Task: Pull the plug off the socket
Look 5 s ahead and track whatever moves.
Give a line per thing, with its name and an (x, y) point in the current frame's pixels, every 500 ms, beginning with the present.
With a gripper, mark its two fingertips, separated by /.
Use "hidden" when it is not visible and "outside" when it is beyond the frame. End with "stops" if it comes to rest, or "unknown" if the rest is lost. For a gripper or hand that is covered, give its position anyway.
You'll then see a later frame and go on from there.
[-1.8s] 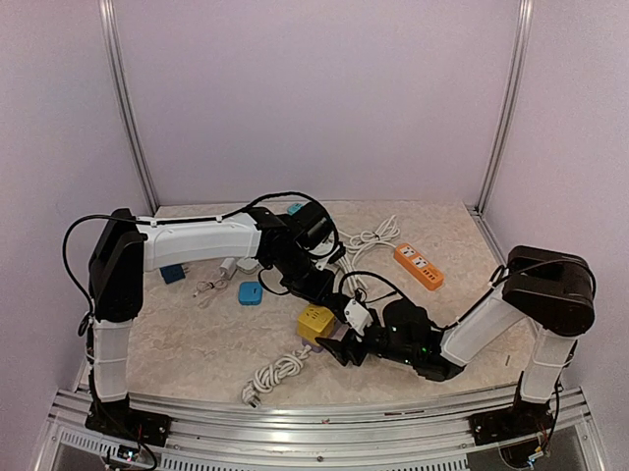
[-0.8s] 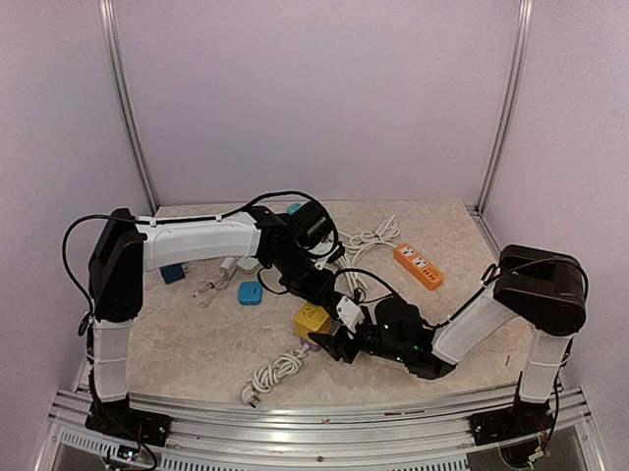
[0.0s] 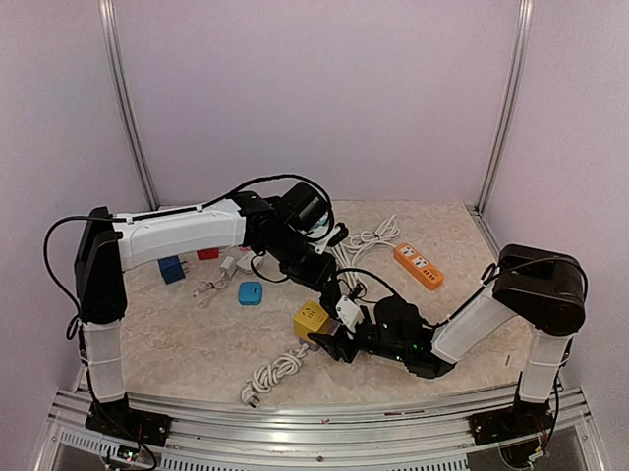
black plug adapter: (330, 296) (295, 260) (277, 245) (275, 252) (268, 269) (265, 276) (264, 276) hidden hidden hidden hidden
robot's left gripper: (327, 286)/(336, 290) (290, 254)/(299, 256) (264, 238)/(272, 237) (270, 247)/(278, 245) (261, 266)/(268, 264) (252, 275)/(262, 271) (238, 275)/(252, 271) (270, 260)/(296, 267) (296, 292)/(326, 310) (304, 309)/(328, 324) (306, 313)/(327, 327)
robot's right gripper: (309, 335)/(323, 314) (310, 338)/(327, 313) (309, 338)/(331, 308) (310, 325)/(334, 294) (311, 325)/(335, 294) (311, 326)/(335, 294) (311, 323)/(336, 292) (344, 282)/(374, 259) (372, 272)/(403, 255) (372, 274)/(402, 257) (371, 279)/(401, 262)

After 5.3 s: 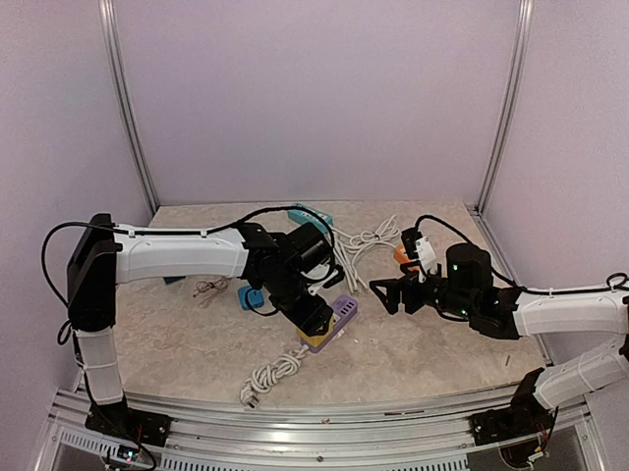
yellow cube adapter: (316, 326) (318, 328) (315, 337) (312, 346) (312, 346) (313, 345) (313, 345) (313, 342) (320, 323) (277, 302) (193, 283)
purple power strip: (329, 324) (333, 327) (333, 338) (333, 346) stops
robot's left gripper: (303, 315)/(326, 333) (308, 319)/(326, 336) (306, 333)/(320, 355) (305, 334)/(318, 356) (304, 334)/(318, 356) (306, 333)/(319, 356) (305, 332)/(319, 354) (305, 330)/(319, 351) (310, 311)/(326, 333) (259, 294)/(279, 305) (179, 284)/(196, 275)
robot's right gripper: (371, 283)/(401, 267) (372, 287)/(402, 271) (365, 305)/(382, 296) (350, 328)/(359, 323) (350, 325)/(357, 321) (341, 331)/(344, 329) (334, 333)/(337, 331) (332, 332)/(335, 330) (332, 331)/(334, 329) (333, 332)/(336, 329) (328, 332)/(338, 325)

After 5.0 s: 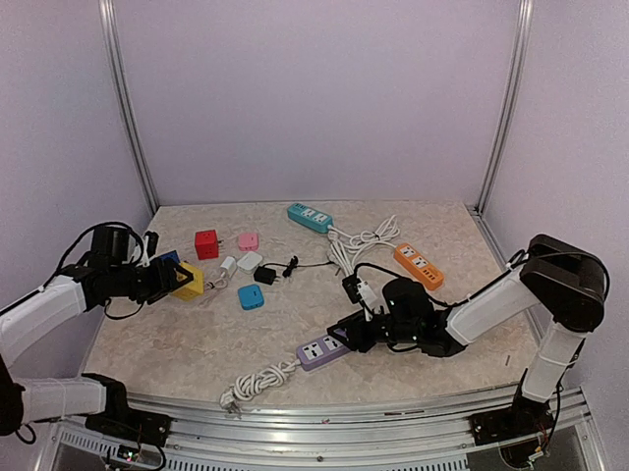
yellow cube adapter: (187, 282) (179, 286) (172, 291) (174, 294) (173, 297) (167, 301) stops
purple power strip: (330, 343) (330, 343) (329, 342) (329, 342) (329, 342) (329, 342) (329, 342) (329, 342) (329, 342) (329, 342) (345, 326)
robot's left gripper: (176, 286)/(192, 276) (160, 300)/(169, 283) (164, 298)/(172, 281) (167, 301)/(174, 283) (166, 308)/(175, 287) (150, 309)/(164, 283) (141, 287)/(156, 258) (193, 244)/(220, 231) (253, 324)/(284, 343) (274, 344)/(293, 361) (292, 348)/(305, 360)
robot's right gripper: (328, 332)/(338, 325) (333, 334)/(345, 326) (333, 333)/(345, 325) (333, 331)/(345, 323) (333, 330)/(346, 322) (333, 329)/(346, 321) (333, 322)/(353, 309) (358, 285)/(384, 271) (379, 283)/(407, 270) (387, 278)/(416, 266) (389, 277)/(418, 265)

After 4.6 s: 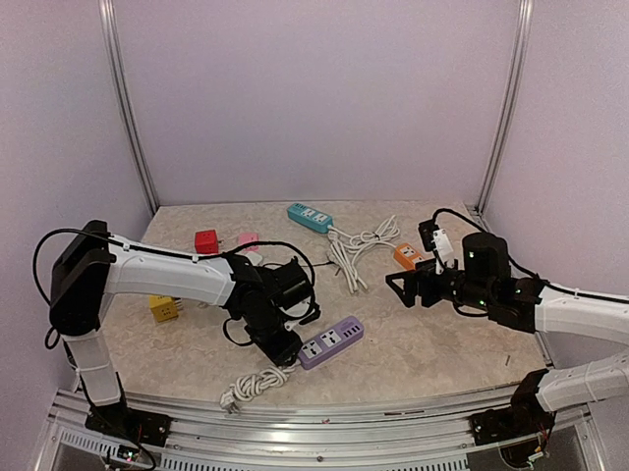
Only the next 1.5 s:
purple power strip: (329, 342) (351, 320) (364, 306) (364, 306)
robot's left gripper: (278, 350)/(293, 364) (305, 339)/(318, 350) (342, 297)/(355, 305) (309, 241)/(340, 252)

